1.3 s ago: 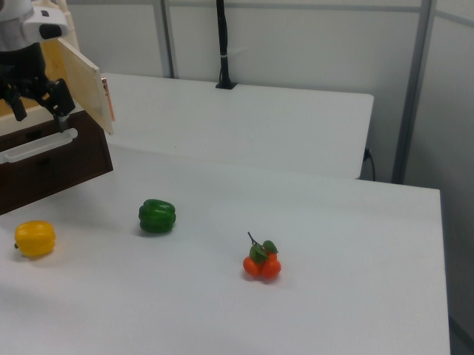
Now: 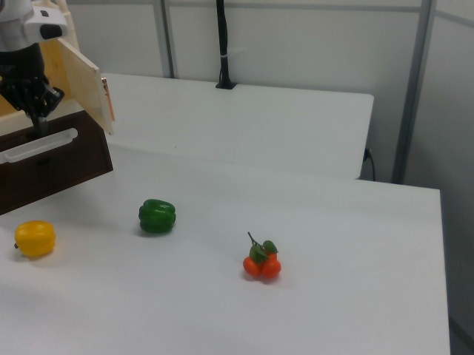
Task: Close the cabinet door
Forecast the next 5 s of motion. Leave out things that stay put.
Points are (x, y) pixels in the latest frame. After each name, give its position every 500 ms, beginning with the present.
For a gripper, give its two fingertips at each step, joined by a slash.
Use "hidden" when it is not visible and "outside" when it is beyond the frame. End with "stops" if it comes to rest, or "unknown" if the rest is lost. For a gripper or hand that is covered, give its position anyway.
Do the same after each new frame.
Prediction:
cream cabinet door: (86, 84) (86, 84) (86, 84) (85, 84) (75, 87) (63, 89) (49, 89) (35, 89) (32, 86) (29, 83) (26, 80)
gripper: (44, 131)/(44, 131) (85, 106)/(84, 106) (129, 76)/(129, 75) (136, 85)/(136, 85) (112, 98)/(112, 98) (86, 105)/(86, 104) (51, 105)/(51, 105) (17, 104)/(17, 104) outside outside outside

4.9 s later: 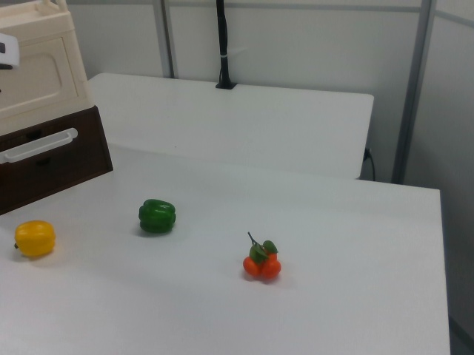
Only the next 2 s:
gripper: outside outside (8, 140)/outside (34, 147)/outside (60, 135)/(24, 126)

